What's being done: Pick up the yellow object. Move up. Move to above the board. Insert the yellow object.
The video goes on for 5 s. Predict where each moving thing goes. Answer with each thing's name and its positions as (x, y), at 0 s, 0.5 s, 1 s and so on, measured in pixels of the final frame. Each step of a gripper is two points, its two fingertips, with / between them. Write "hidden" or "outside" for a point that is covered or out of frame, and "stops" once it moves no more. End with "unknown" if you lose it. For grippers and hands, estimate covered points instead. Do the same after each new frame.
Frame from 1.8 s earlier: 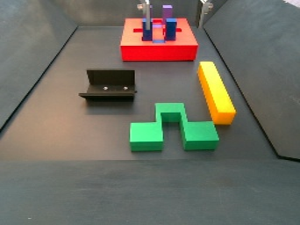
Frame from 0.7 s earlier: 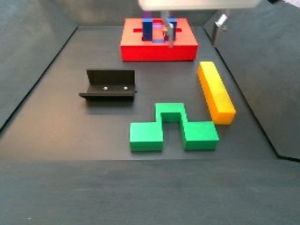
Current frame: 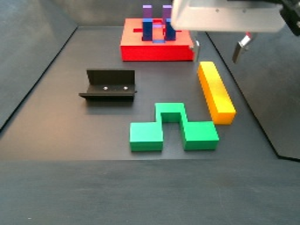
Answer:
yellow rectangular bar: (216, 92) (216, 92) (216, 92) (216, 92) (216, 92) (216, 92) (217, 92) (218, 92) (219, 92) (220, 83) (235, 48)
gripper: (194, 59)/(231, 61) (203, 70)/(238, 73) (201, 74)/(235, 76) (196, 81)/(229, 82) (196, 89)/(228, 90) (196, 91)/(229, 92) (206, 91)/(221, 91) (207, 92)/(222, 92) (209, 92)/(224, 92) (206, 87)/(221, 88) (215, 56)/(232, 56)

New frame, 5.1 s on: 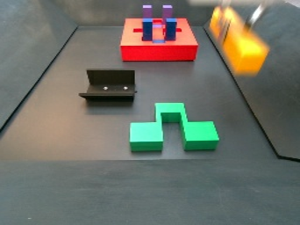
yellow rectangular bar: (238, 39) hidden hidden hidden hidden hidden hidden hidden (157, 1) (159, 2) (159, 3)
gripper: (221, 40)/(239, 41) outside outside outside outside outside outside outside outside outside outside

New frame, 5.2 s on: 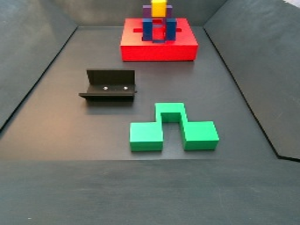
yellow rectangular bar: (158, 4) (158, 7) (158, 8) (158, 9) (158, 10) (160, 12) (159, 16) (157, 19) (158, 23) (158, 25) (158, 27)
gripper: (152, 1)/(164, 1) (151, 5)/(163, 5) (151, 5)/(163, 5) (151, 8)/(163, 7) (150, 10)/(161, 9) (152, 12)/(163, 11) (150, 17)/(161, 16) (150, 20)/(161, 19) (151, 22)/(162, 21) (151, 24)/(162, 23) (151, 28)/(162, 26)

